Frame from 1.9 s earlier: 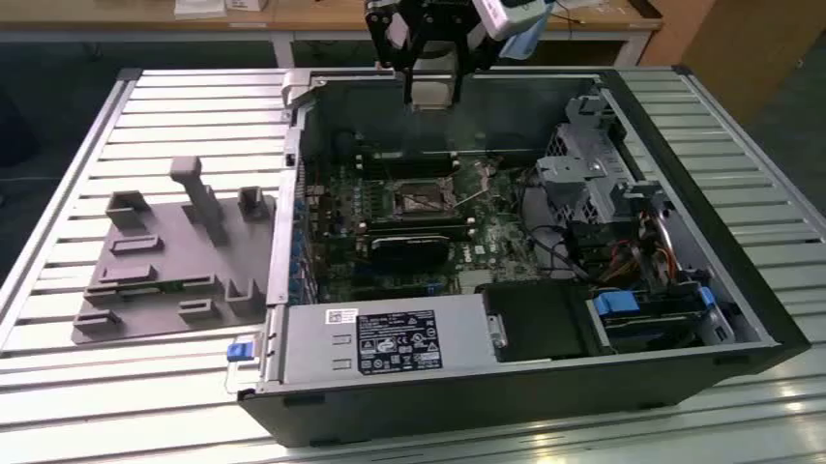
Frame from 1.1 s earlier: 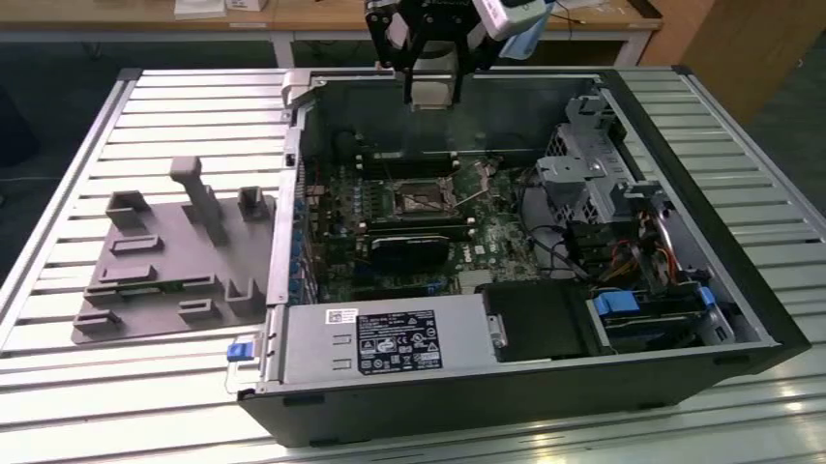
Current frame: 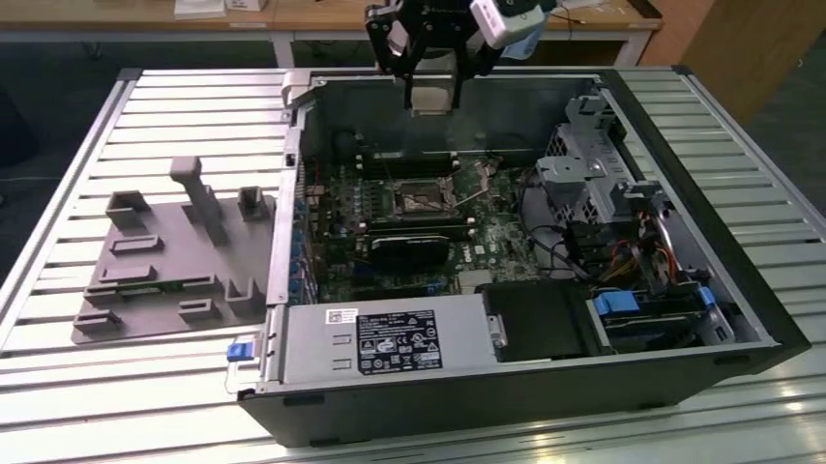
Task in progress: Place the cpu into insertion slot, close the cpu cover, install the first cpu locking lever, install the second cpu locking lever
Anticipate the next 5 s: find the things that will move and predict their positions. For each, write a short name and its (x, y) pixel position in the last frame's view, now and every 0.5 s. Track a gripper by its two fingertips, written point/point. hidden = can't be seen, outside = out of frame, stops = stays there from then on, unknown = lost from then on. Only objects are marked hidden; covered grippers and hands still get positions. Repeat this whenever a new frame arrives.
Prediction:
square silver CPU: (431, 99) (430, 106) (430, 113) (429, 120) (429, 126) (429, 133) (428, 139) (428, 145) (427, 151) (427, 155) (427, 158)
gripper: (449, 113)/(410, 113) (448, 120)/(410, 119) (447, 126)/(409, 126) (446, 132)/(409, 132) (445, 137)/(409, 137) (444, 143)/(408, 143) (443, 148)/(408, 148) (443, 153)/(408, 153) (442, 159)/(408, 159) (442, 163)/(408, 163) (443, 166)/(409, 164)

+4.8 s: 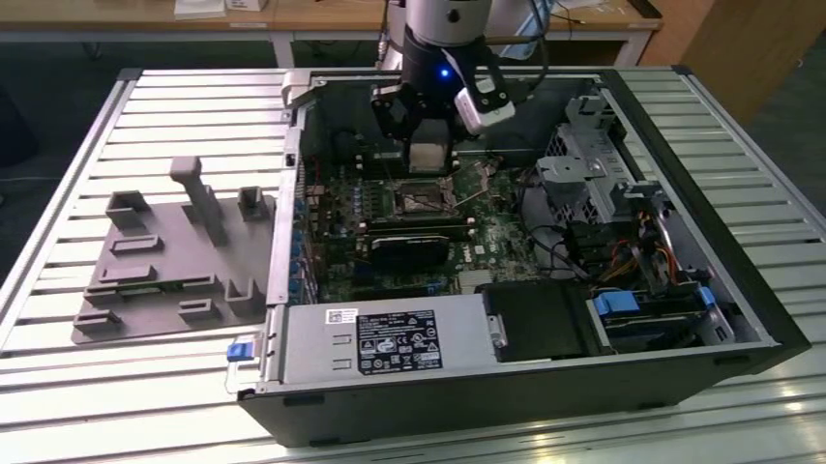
gripper: (442, 165)/(409, 164) (443, 168)/(410, 164) (444, 170)/(411, 165) (445, 172)/(412, 165) (445, 174)/(414, 165) (446, 175)/(415, 164) (446, 177)/(416, 164) stops

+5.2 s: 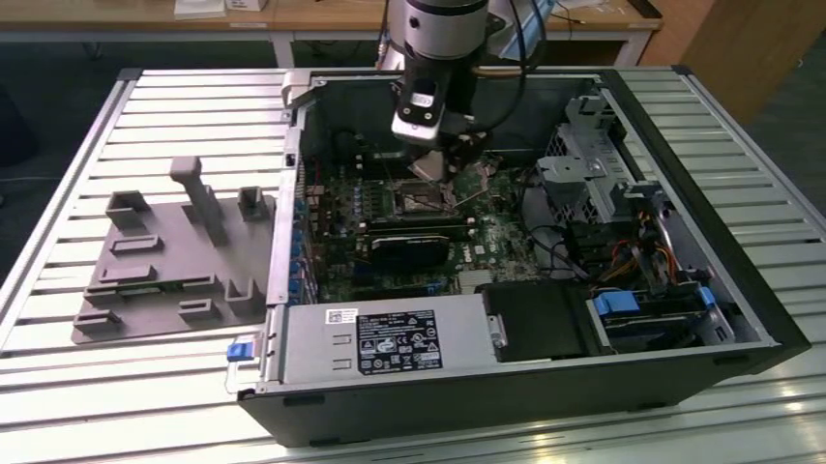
square silver CPU: (431, 166) (431, 167) (431, 169) (431, 170) (432, 173) (433, 176) (434, 178) stops
gripper: (446, 184)/(423, 165) (446, 185)/(425, 165) (445, 187)/(426, 166) (444, 189)/(428, 167) (443, 192)/(430, 169) (442, 194)/(431, 171) (441, 198)/(433, 174) (440, 202)/(434, 178) stops

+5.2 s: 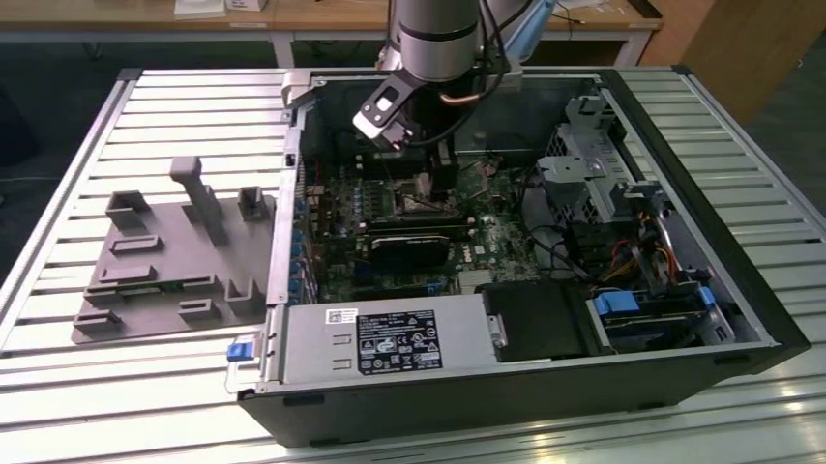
gripper: (437, 203)/(433, 180) (435, 202)/(431, 179) (433, 203)/(429, 180) (429, 204)/(426, 182) (428, 205)/(425, 183) (427, 206)/(424, 183) (425, 207)/(423, 185) (424, 209)/(421, 187) stops

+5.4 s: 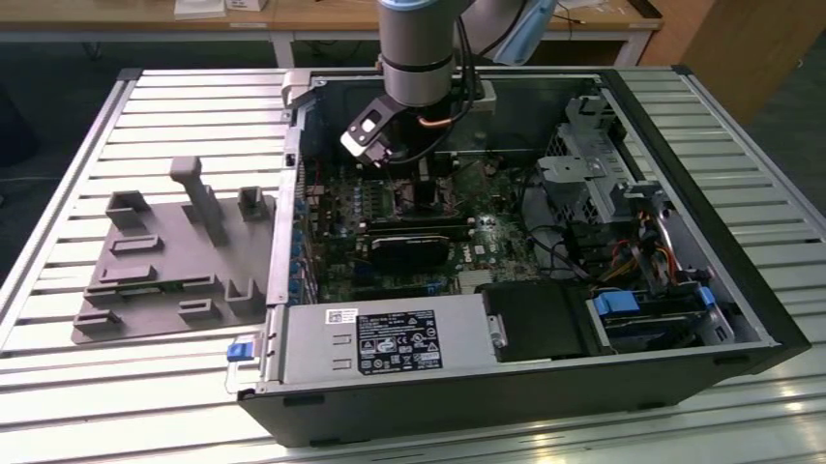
gripper: (422, 213)/(419, 191) (422, 214)/(420, 192) (422, 214)/(419, 192) (422, 214)/(420, 192) (422, 216)/(419, 190) (422, 213)/(420, 188) (423, 208)/(420, 182) (424, 204)/(421, 178) (424, 204)/(421, 178) (423, 200)/(421, 183) (423, 196)/(422, 188)

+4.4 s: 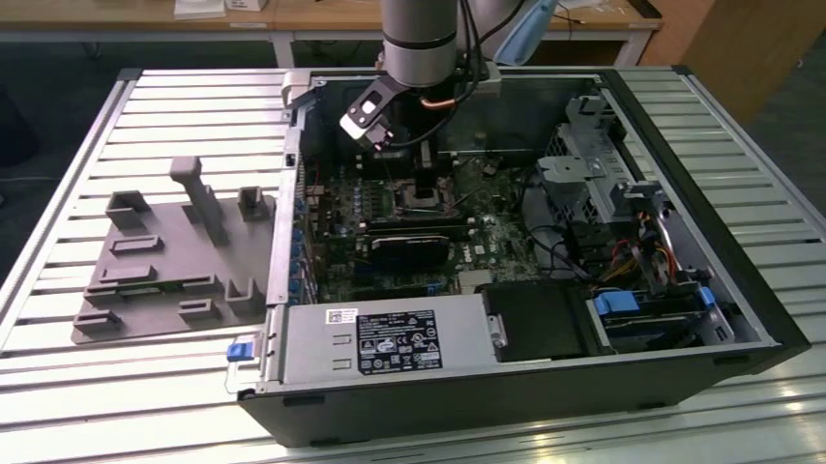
gripper: (423, 202)/(421, 181) (423, 197)/(421, 187) (422, 192)/(422, 191) (422, 191)/(422, 191) (424, 191)/(424, 191) (425, 189)/(425, 188) (425, 184)/(425, 183) stops

